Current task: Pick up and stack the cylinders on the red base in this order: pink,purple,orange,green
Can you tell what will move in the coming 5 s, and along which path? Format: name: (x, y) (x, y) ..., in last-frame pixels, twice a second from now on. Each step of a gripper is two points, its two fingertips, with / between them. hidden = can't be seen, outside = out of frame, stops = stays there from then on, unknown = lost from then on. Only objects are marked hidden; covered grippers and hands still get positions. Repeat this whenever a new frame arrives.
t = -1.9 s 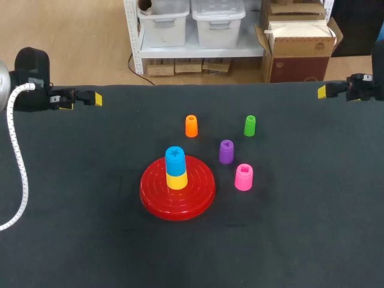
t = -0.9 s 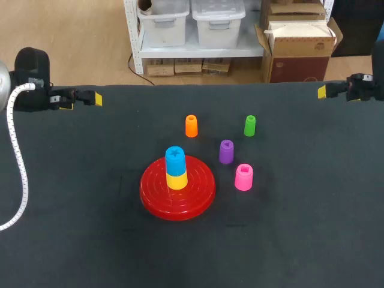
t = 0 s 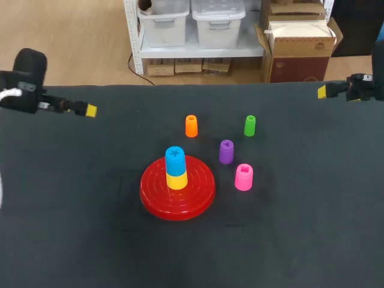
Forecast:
robot's left gripper: (68, 109)/(92, 114) (66, 121)/(71, 139) (70, 119)/(70, 141) (65, 119)/(65, 142) stops
robot's right gripper: (321, 95)/(347, 97) (321, 95)/(347, 97) (321, 95)/(347, 97) (321, 95)/(347, 97) (321, 95)/(347, 97) (321, 95)/(347, 97) (321, 95)/(347, 97) (321, 95)/(347, 97) (301, 97)/(327, 92) (278, 113)/(296, 97) (262, 145)/(272, 118)

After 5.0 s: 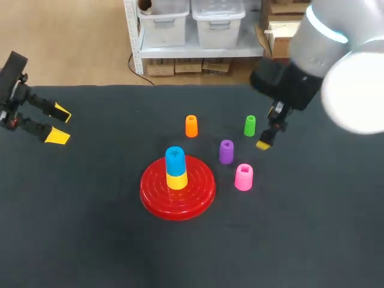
pink cylinder: (244, 178) (244, 178) (244, 178) (244, 177) (243, 175) (238, 165) (213, 132) (182, 134) (175, 140) (174, 143) (175, 145)
robot's right gripper: (262, 145)/(272, 118) (253, 174)/(260, 146) (247, 185)/(255, 157) (245, 183)/(252, 157) (243, 180)/(248, 161) (241, 164)/(243, 152) (214, 127)/(211, 114) (183, 133)/(177, 122) (176, 139)/(170, 128) (175, 141)/(169, 131) (177, 144)/(171, 134)

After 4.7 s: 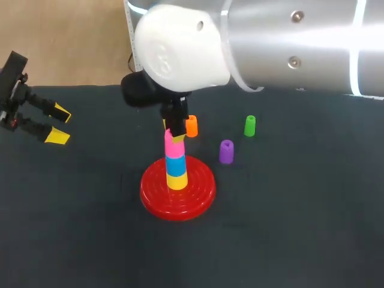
robot's right gripper: (176, 140)/(170, 130) (179, 144)/(173, 134) (177, 150)/(170, 139) (175, 142)/(168, 119) (209, 118)/(213, 91) (228, 145)/(235, 118) (224, 155)/(231, 129) (223, 154)/(231, 130) (225, 153)/(232, 137) (228, 136)/(228, 136) (231, 131)/(231, 130)

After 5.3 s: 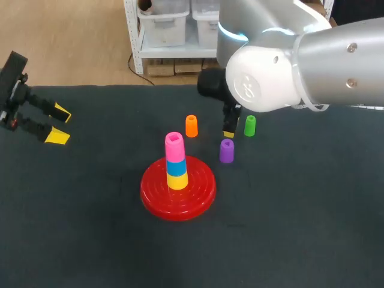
purple cylinder: (227, 151) (227, 151) (226, 150) (226, 149) (205, 125) (186, 108) (181, 118) (177, 128) (175, 130) stops
robot's right gripper: (230, 135)/(233, 126) (227, 153)/(235, 128) (226, 156)/(234, 135) (227, 148)/(230, 139) (215, 115)/(215, 106) (189, 104)/(184, 94) (180, 120)/(173, 110) (180, 126)/(172, 117) (178, 126)/(171, 117) (178, 129)/(171, 120) (179, 132)/(171, 124)

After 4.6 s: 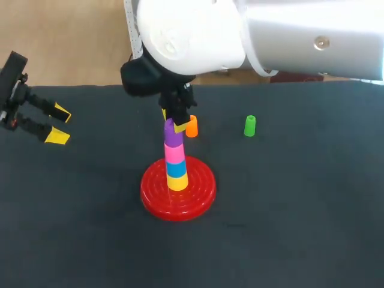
robot's right gripper: (178, 130)/(171, 121) (177, 131)/(170, 123) (182, 109)/(170, 85) (203, 113)/(205, 88) (197, 126)/(202, 104) (193, 127)/(198, 105) (189, 126)/(194, 108) (191, 125)/(194, 113) (194, 118)/(194, 118) (192, 117)/(195, 108) (190, 129)/(195, 107)

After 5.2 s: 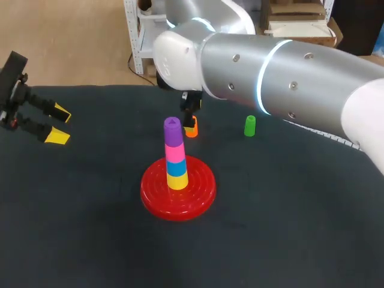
orange cylinder: (191, 127) (191, 126) (191, 120) (184, 89) (170, 71) (182, 95) (185, 98) (188, 101) (189, 102) (191, 101) (173, 104)
robot's right gripper: (190, 130)/(196, 108) (191, 126)/(194, 114) (192, 121)/(194, 114) (187, 81)/(186, 74) (173, 56)/(166, 50) (190, 87)/(180, 82) (195, 90)/(185, 85) (196, 91)/(186, 85) (197, 92)/(187, 86) (196, 91)/(186, 86) (177, 93)/(167, 89)

